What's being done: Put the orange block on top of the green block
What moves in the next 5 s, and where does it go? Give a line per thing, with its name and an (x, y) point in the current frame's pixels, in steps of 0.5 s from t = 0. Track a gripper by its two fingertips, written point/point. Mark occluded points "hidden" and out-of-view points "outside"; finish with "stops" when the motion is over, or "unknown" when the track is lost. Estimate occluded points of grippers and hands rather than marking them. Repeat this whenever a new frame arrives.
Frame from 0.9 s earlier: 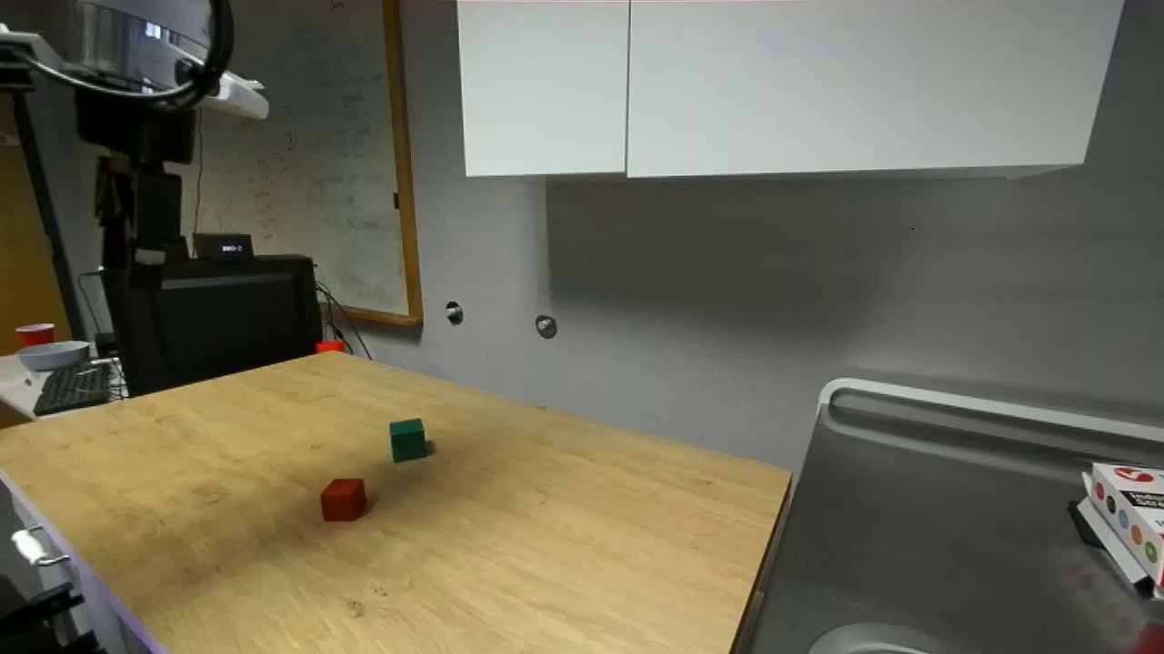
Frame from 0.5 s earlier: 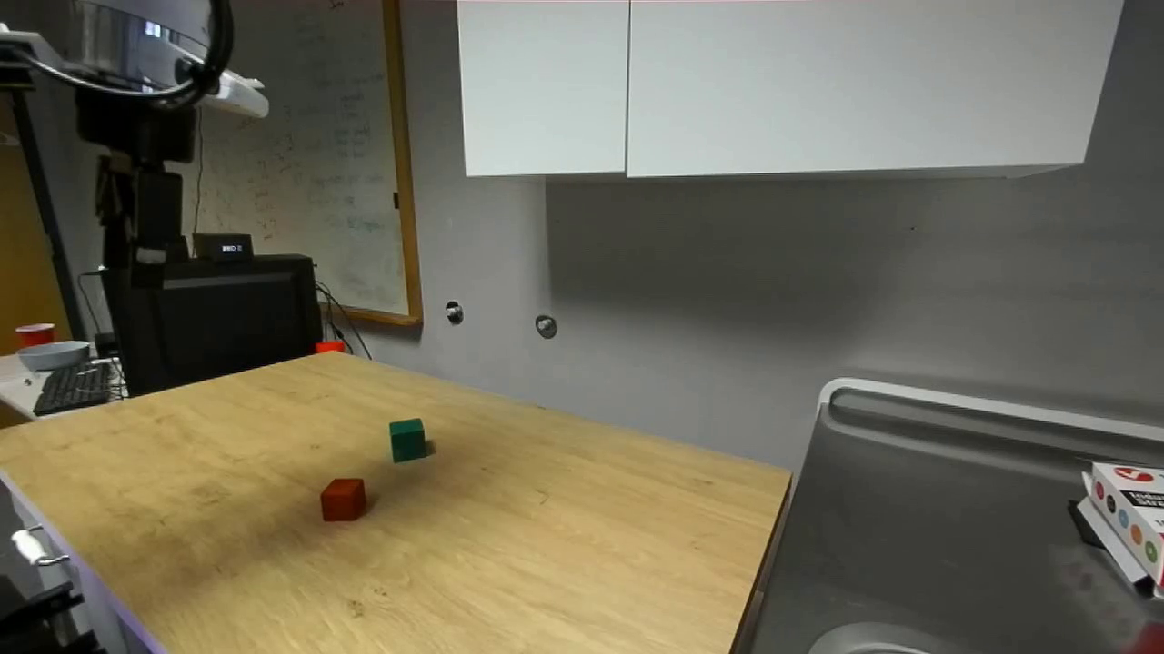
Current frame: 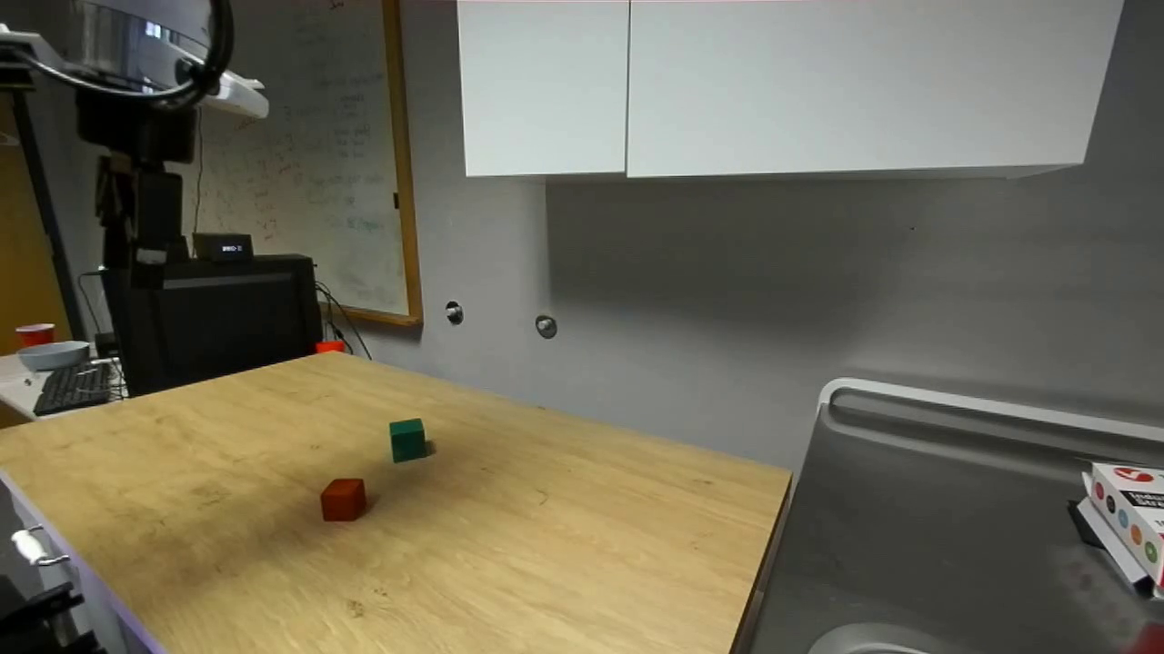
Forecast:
orange block: (344, 500) (344, 500) (344, 500) (344, 500) (344, 500) (346, 498) (360, 486) (371, 454) (382, 421) (395, 418) (406, 414)
gripper: (146, 292)/(121, 272) (187, 305)/(161, 285) (272, 375)/(247, 351) (304, 458)/(286, 428) (314, 515)/(299, 481) (352, 519)/(336, 494) (379, 502)/(369, 489) (388, 486)/(378, 474) (402, 430)/(390, 422) (415, 409)/(403, 403) (426, 422)/(413, 415)

